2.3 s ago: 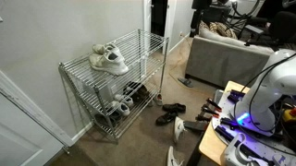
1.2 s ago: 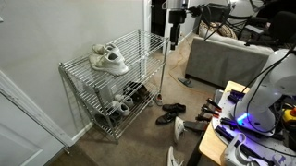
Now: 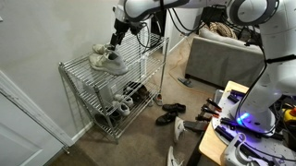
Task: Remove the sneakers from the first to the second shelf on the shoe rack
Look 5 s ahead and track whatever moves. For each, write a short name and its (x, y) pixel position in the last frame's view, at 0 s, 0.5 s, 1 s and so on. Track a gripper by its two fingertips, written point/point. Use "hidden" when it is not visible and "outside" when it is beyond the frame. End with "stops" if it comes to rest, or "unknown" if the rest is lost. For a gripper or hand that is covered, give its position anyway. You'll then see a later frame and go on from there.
white sneaker: (109, 64) (109, 64) (110, 64) (111, 63) (113, 63) (114, 64) stops
gripper: (119, 45)/(113, 50) (118, 49)/(113, 55) (119, 54)/(117, 60) (124, 55)/(123, 56) (131, 52)/(131, 52) (133, 52)/(132, 53) (124, 46)/(120, 49) (117, 49)/(112, 52) (113, 46)/(107, 51) (118, 48)/(113, 54) (122, 41)/(117, 49)

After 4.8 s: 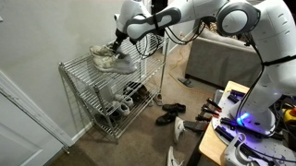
white sneaker: (107, 52) (107, 52) (107, 52) (107, 52) (107, 52) (107, 51) (109, 52) (112, 52) (115, 52) (117, 53) (119, 54)
gripper: (119, 45)/(114, 52) (125, 38)/(120, 46) (125, 39)/(118, 45) (125, 44)/(115, 48) (126, 43)/(116, 47) (130, 43)/(120, 47) (132, 42)/(123, 48) (135, 42)/(126, 49) (138, 41)/(130, 48) (142, 39)/(134, 47) (142, 38)/(134, 46)

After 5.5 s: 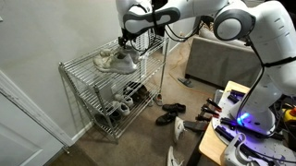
gripper: (134, 42)/(125, 48) (133, 36)/(124, 41) (136, 41)/(128, 46) (135, 49)/(131, 54) (132, 50)/(130, 55) (129, 52)/(125, 56) (121, 51)/(117, 56) (121, 47)/(117, 54) (125, 42)/(120, 50) (128, 46)/(123, 55) (132, 53)/(127, 61)

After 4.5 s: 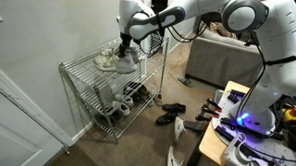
white sneaker: (116, 64) (117, 64) (118, 64) (121, 63) (122, 59) (128, 52) (143, 48) (165, 46) (173, 56) (165, 68) (159, 71)
white sneaker: (121, 54) (124, 53) (127, 53) (128, 52) (129, 49) (135, 43) (150, 39) (172, 37) (180, 49) (171, 62) (166, 65)
gripper: (128, 46)/(123, 54) (132, 53)/(127, 61) (135, 58)/(132, 62) (136, 60)/(135, 61) (136, 57)/(135, 58) (143, 46)/(142, 47) (157, 42)/(156, 43) (178, 39)/(176, 40) (187, 49)/(185, 50) (174, 64)/(172, 65) (168, 67)/(167, 68)

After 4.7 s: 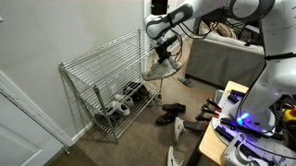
white sneaker: (160, 71) (158, 71) (158, 77) (157, 84) (152, 85) (147, 87) (143, 87) (139, 85) (137, 86) stops
white sneaker: (167, 65) (165, 65) (164, 72) (163, 78) (158, 79) (154, 80) (150, 80) (146, 78) stops
gripper: (170, 66)/(169, 68) (168, 67)/(167, 68) (168, 72)/(167, 74) (166, 79)/(165, 80) (162, 81)/(161, 83) (158, 84)/(157, 85) (155, 86)/(154, 87) (150, 82)/(149, 83) (148, 85)/(147, 86) stops

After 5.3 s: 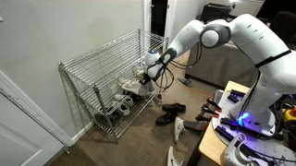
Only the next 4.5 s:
gripper: (146, 85)/(145, 86) (143, 83)/(142, 84) (143, 83)/(142, 84) (144, 82)/(141, 85) (144, 81)/(140, 86) (142, 79)/(138, 85) (138, 72)/(134, 79) (139, 70)/(135, 77) (151, 80)/(148, 87) (163, 79)/(160, 86)

